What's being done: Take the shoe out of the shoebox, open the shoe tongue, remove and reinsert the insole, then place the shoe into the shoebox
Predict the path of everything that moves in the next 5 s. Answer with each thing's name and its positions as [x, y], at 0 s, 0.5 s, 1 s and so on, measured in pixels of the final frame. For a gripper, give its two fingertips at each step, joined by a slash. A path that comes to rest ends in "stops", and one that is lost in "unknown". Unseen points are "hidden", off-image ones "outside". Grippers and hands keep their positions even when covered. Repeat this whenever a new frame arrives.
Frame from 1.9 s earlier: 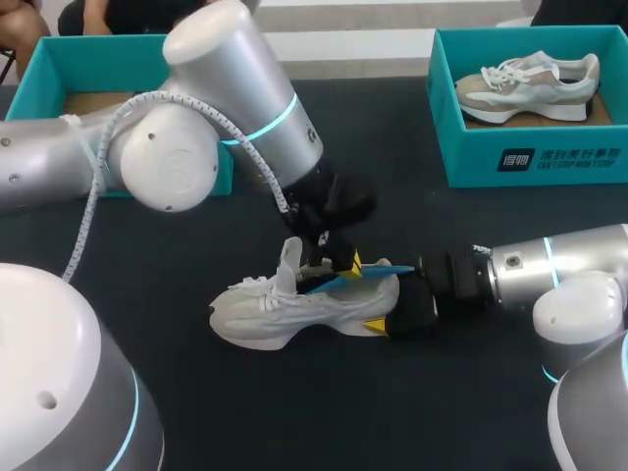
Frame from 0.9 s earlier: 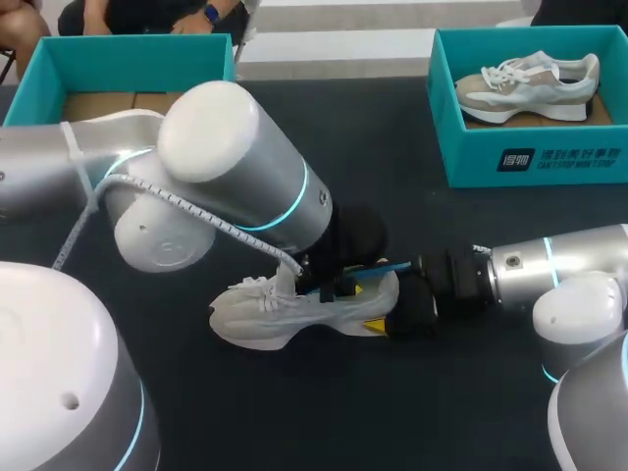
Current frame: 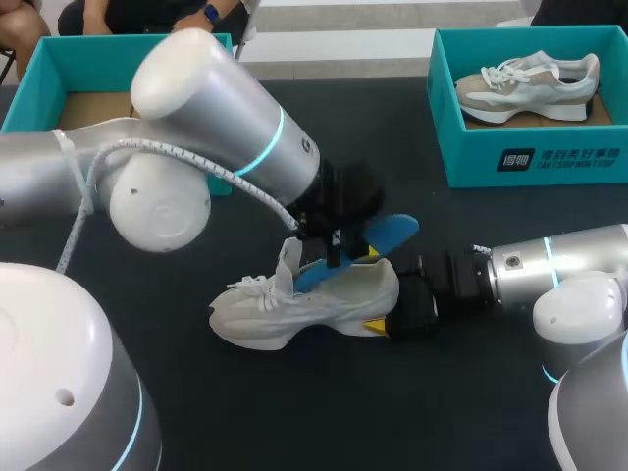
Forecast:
blue and black insole: [343, 261] [360, 197] [339, 161] [347, 155] [354, 150] [361, 146] [363, 149] stops
robot's left gripper: [372, 257]/[372, 260] [386, 191]/[386, 194] [359, 148]/[358, 151] [350, 154]/[349, 157] [364, 123]/[364, 124] [370, 100]/[371, 99] [372, 96]/[372, 94] [377, 94]/[377, 92] stops
robot's right gripper: [365, 327]/[364, 288] [365, 327]/[364, 288] [365, 327]/[364, 288] [365, 327]/[364, 288] [365, 327]/[364, 288] [365, 327]/[364, 288] [365, 327]/[364, 288] [365, 327]/[364, 288] [367, 323]/[366, 277] [379, 306]/[377, 261] [371, 292]/[370, 246]

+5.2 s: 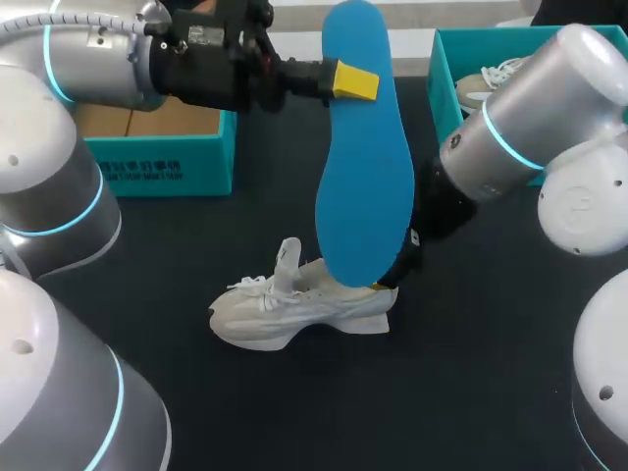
white and beige sneaker: [303, 304] [303, 304] [303, 304] [303, 304] [303, 304] [303, 304] [307, 290] [316, 277] [322, 270] [320, 271] [321, 281]
robot's right gripper: [370, 289]/[369, 244] [368, 292]/[368, 246] [366, 293]/[367, 247] [361, 291]/[363, 245] [339, 281]/[339, 239] [331, 296]/[331, 273] [335, 284]/[335, 282] [351, 284]/[352, 283] [358, 277]/[359, 277] [340, 293]/[342, 292] [346, 305]/[348, 305]

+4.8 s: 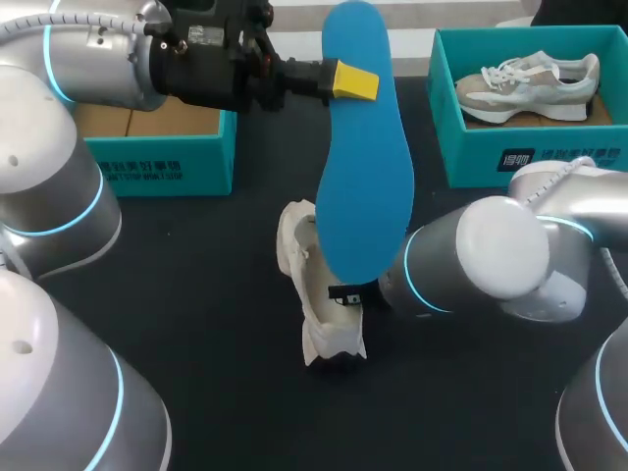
robot's right gripper: [346, 303]/[347, 303] [341, 308]/[350, 309] [332, 298]/[378, 297] [330, 288]/[365, 287] [317, 275]/[360, 273] [317, 268]/[356, 263] [321, 267]/[361, 261] [330, 250]/[371, 249] [345, 198]/[380, 214] [368, 168]/[381, 193] [384, 169]/[370, 202]

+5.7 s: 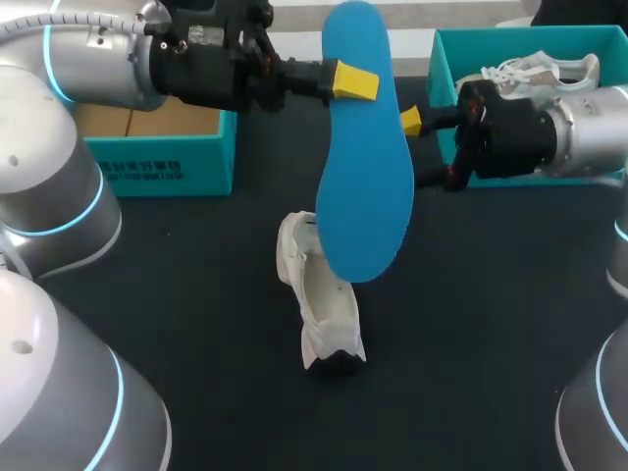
blue and black insole: [365, 149] [355, 145] [333, 135] [301, 115] [303, 108] [299, 124] [295, 157] [318, 177] [344, 195] [354, 195] [358, 186]
robot's left gripper: [377, 94]/[376, 92] [377, 94]/[376, 92] [334, 119]/[334, 119] [315, 106]/[315, 108] [314, 110]/[314, 113] [309, 130]/[309, 134] [299, 171]/[299, 174] [326, 195]/[326, 197] [351, 219]/[351, 221] [367, 213]/[367, 215] [374, 213]/[375, 224]
robot's right gripper: [383, 137]/[375, 181] [390, 140]/[387, 184] [390, 140]/[387, 184] [390, 140]/[387, 184] [390, 140]/[387, 184] [390, 140]/[387, 184] [389, 139]/[386, 183] [372, 149]/[370, 192] [363, 148]/[363, 190] [360, 166]/[360, 177] [361, 171]/[361, 173]

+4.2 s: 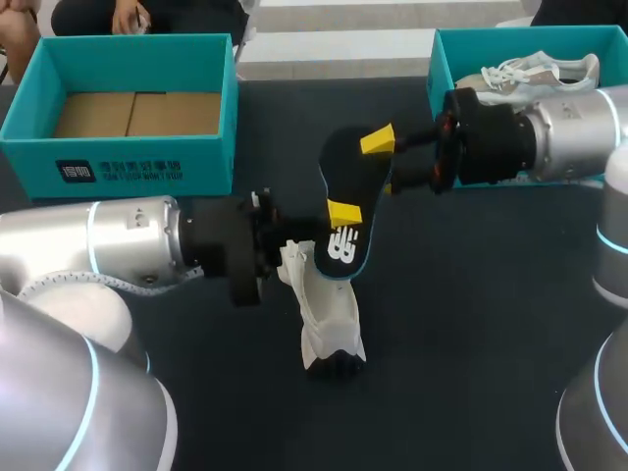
robot's left gripper: [359, 221]/[359, 223] [371, 212]/[371, 215] [359, 197]/[359, 222] [300, 156]/[292, 202] [293, 144]/[264, 182] [311, 137]/[270, 176] [338, 128]/[280, 160] [365, 144]/[295, 159] [373, 147]/[301, 152] [385, 138]/[312, 144] [353, 148]/[285, 161]
robot's right gripper: [361, 153]/[361, 183] [360, 172]/[360, 175] [363, 172]/[363, 174] [368, 183]/[367, 185] [362, 193]/[362, 195] [360, 190]/[360, 192] [358, 193]/[358, 195] [353, 193]/[353, 194] stops

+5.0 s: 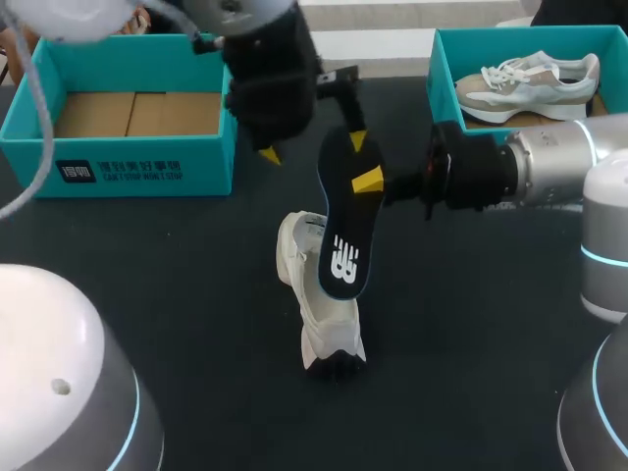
blue and black insole: [349, 210] [356, 207] [352, 210] [351, 212] [346, 218] [336, 221] [333, 223] [333, 225] [330, 225] [308, 224] [294, 226]
robot's left gripper: [353, 148]/[285, 161] [319, 153]/[260, 175] [318, 155]/[267, 185] [309, 162]/[273, 203] [303, 157]/[287, 201] [321, 170]/[318, 193] [344, 175]/[342, 188] [348, 185]/[347, 192] [343, 187]/[343, 191] [323, 186]/[323, 190] [303, 192]/[303, 196]
robot's right gripper: [352, 193]/[352, 195] [360, 190]/[360, 191] [357, 194]/[357, 195] [357, 195]/[357, 197] [352, 201]/[352, 203] [340, 204]/[340, 205] [337, 206]/[337, 208] [337, 208]/[337, 209] [337, 206]/[336, 216] [361, 187]/[362, 220] [379, 175]/[385, 184]

